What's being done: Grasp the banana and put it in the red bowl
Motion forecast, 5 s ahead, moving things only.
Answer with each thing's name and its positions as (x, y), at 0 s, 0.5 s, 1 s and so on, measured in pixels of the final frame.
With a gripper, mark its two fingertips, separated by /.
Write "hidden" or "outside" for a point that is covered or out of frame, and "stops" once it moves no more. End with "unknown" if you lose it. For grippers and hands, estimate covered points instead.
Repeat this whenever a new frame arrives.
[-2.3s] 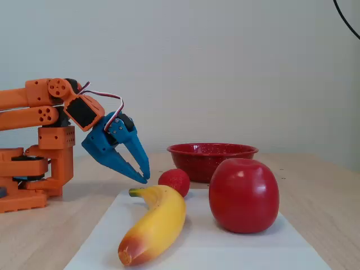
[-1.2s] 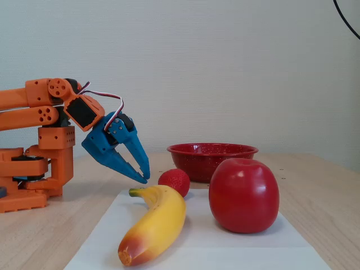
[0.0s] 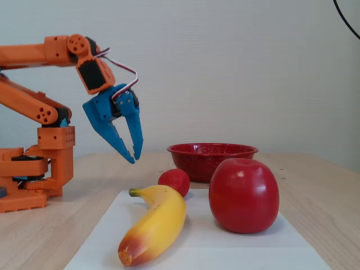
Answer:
yellow banana: (157, 224) (157, 224) (157, 224) (157, 224) (157, 224) (157, 224) (157, 224) (156, 224) (154, 224) (152, 223) (156, 182)
blue gripper: (133, 163)/(137, 159) (136, 145)/(140, 142) (143, 133)/(148, 130) (135, 138)/(168, 137) (129, 157)/(197, 149) (130, 172)/(203, 164) (130, 195)/(206, 190) (131, 216)/(207, 215) (136, 219)/(196, 222) (140, 223)/(184, 229) (148, 185)/(190, 193)

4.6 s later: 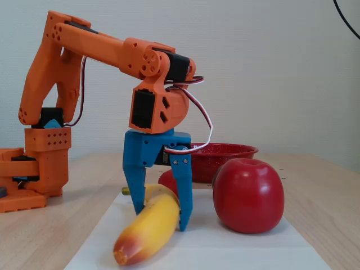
yellow banana: (151, 223) (157, 172) (176, 121) (195, 97) (183, 94) (192, 123) (203, 141) (215, 147) (217, 148) (212, 145) (207, 143)
blue gripper: (141, 223)/(182, 230) (150, 176)/(193, 183) (168, 128)/(212, 134) (191, 107)/(223, 102) (184, 105)/(208, 94) (193, 133)/(217, 122) (197, 142)/(219, 127) (190, 130)/(198, 124) (178, 119)/(182, 116) (164, 110)/(167, 106) (150, 101)/(153, 96)

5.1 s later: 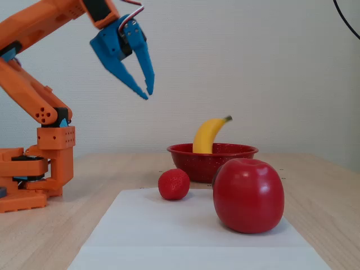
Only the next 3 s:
blue gripper: (147, 99)/(150, 94) (156, 126)/(158, 120) (165, 147)/(167, 141) (168, 156)/(169, 151) (145, 183)/(147, 179) stops

